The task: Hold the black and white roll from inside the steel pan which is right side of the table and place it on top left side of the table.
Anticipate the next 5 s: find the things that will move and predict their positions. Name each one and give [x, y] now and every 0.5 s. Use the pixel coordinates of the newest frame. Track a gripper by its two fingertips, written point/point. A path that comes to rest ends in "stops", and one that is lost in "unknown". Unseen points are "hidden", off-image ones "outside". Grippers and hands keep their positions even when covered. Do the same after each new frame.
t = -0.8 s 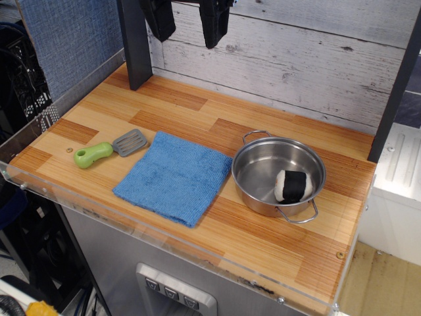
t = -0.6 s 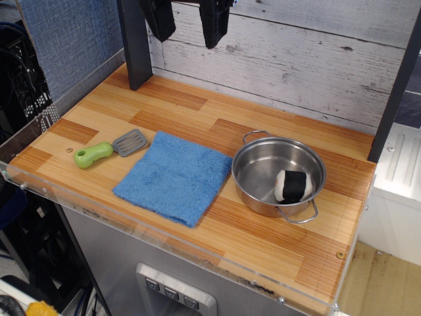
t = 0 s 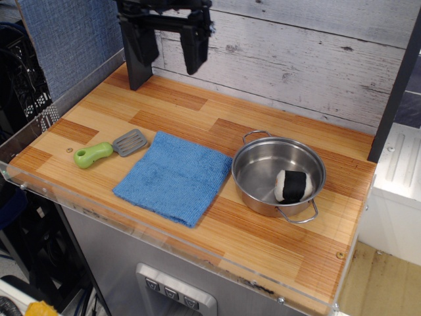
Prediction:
black and white sushi roll: [293, 186] [293, 186] [293, 185] [293, 184] [297, 184] [299, 188] [300, 189] [297, 188] [295, 187] [283, 184] [262, 162]
steel pan: [278, 176] [278, 176] [277, 174] [277, 173] [280, 174] [285, 177] stops
black robot gripper: [149, 65]/[193, 73] [211, 100]/[257, 115] [226, 122]/[269, 139] [240, 144]/[280, 163] [252, 156]/[291, 178] [257, 158]/[298, 181] [262, 161]/[304, 186] [267, 167]/[309, 191] [272, 172]/[314, 197] [265, 177]/[303, 197] [250, 163]/[280, 176]

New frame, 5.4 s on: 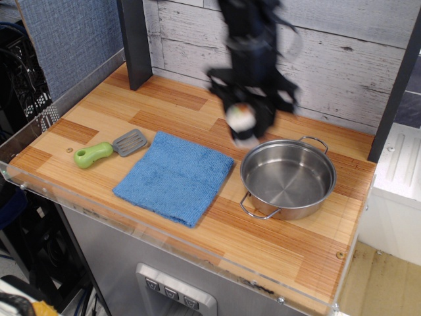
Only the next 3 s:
black and white sushi roll: [243, 125] [161, 86] [143, 73] [180, 79] [193, 82] stops
black robot gripper: [235, 128]/[261, 137] [151, 94]/[177, 97] [131, 80]/[159, 83] [149, 86]/[183, 88] [171, 68]/[209, 74] [191, 41]/[231, 52] [203, 26]/[244, 39]

